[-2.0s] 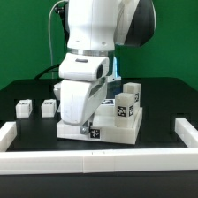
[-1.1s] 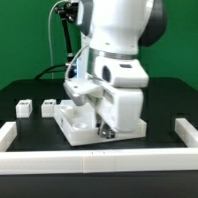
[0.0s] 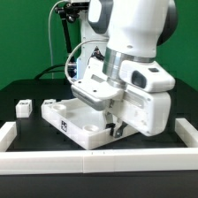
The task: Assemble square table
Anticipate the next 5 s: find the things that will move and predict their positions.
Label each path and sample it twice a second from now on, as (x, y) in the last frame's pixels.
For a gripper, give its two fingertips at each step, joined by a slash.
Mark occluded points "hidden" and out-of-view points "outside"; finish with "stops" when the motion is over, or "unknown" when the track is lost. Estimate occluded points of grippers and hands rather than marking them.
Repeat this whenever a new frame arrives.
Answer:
white square tabletop with two legs: (92, 121) (91, 123) (90, 126) (88, 128) (87, 129) (93, 129) (101, 126) (93, 134) (121, 130) (124, 128) (125, 128)
gripper: (111, 134)/(109, 133) (116, 135)/(114, 134) (122, 138)/(119, 137) (120, 138)/(118, 137) (127, 137)/(124, 137) (128, 137)/(125, 136) (144, 135)/(141, 135) (135, 138)/(132, 138) (161, 135)/(158, 134) (160, 135)/(157, 135) (167, 134)/(164, 134)

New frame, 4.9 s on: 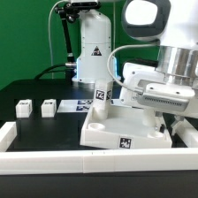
white square tabletop with two legs: (126, 127) (119, 133) (125, 133) (137, 132) (137, 135) stops
gripper: (165, 135)/(162, 134) (163, 136)/(160, 136) (162, 136)/(159, 136) (179, 135)/(176, 134) (178, 136)/(167, 135) (177, 140)/(145, 135) (180, 114)/(144, 110) (171, 110)/(136, 105) (162, 108)/(131, 105) (142, 97)/(130, 99) (139, 98)/(140, 99)

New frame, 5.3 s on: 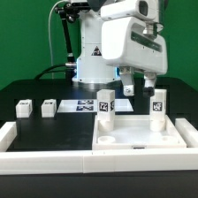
gripper: (132, 94)/(148, 95) (118, 91)/(147, 89) (121, 92)/(155, 90) (84, 88)/(117, 86) (33, 93)/(65, 91) (33, 94)/(65, 92) (38, 98)/(67, 96) (40, 98)/(67, 96) (37, 99)/(62, 97) (38, 99)/(64, 97) (42, 104)/(67, 101)

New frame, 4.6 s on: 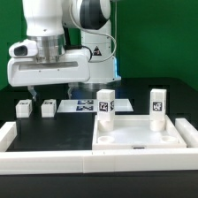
white table leg: (49, 108) (47, 109) (47, 109) (47, 109) (47, 109) (47, 109) (50, 109) (51, 108) (55, 103) (61, 84) (59, 92)
gripper: (39, 101)/(64, 99) (40, 103)/(65, 100) (37, 99)/(62, 96) (36, 100)/(61, 98) (37, 103)/(62, 101) (37, 107)/(62, 104) (40, 108)/(58, 106) (44, 109)/(55, 108) (47, 106)/(58, 105) (54, 85)/(65, 83) (52, 92)/(64, 90)

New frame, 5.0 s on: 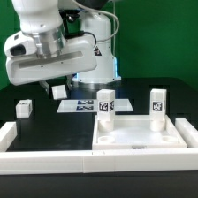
white table leg: (59, 92) (60, 86) (57, 83) (69, 86) (105, 87) (104, 89) (113, 92) (147, 98) (154, 101) (165, 104) (173, 111)
gripper: (52, 92)/(64, 90) (52, 85)/(65, 83) (47, 81)/(60, 80) (56, 84)/(71, 83) (97, 84)/(112, 82) (98, 84)/(113, 83) (102, 83)/(118, 82) (137, 93)/(154, 91) (137, 94)/(154, 92) (155, 97)/(172, 94) (163, 107)/(180, 105)

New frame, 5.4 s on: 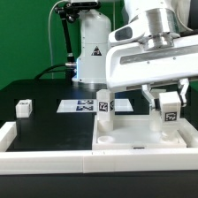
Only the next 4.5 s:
white square tabletop with two legs: (137, 135) (137, 134) (138, 134) (138, 134) (142, 132) stops
white table leg: (170, 114) (173, 117) (175, 119) (175, 118) (175, 117) (171, 118) (165, 134) (162, 141) stops
gripper: (159, 108)/(176, 106) (161, 114)/(178, 112) (165, 114)/(181, 112) (165, 114)/(181, 112) (165, 113)/(182, 110) (161, 115)/(187, 111) (151, 116)/(187, 111) (145, 112)/(182, 106) (145, 110)/(181, 104) (142, 110)/(179, 103)

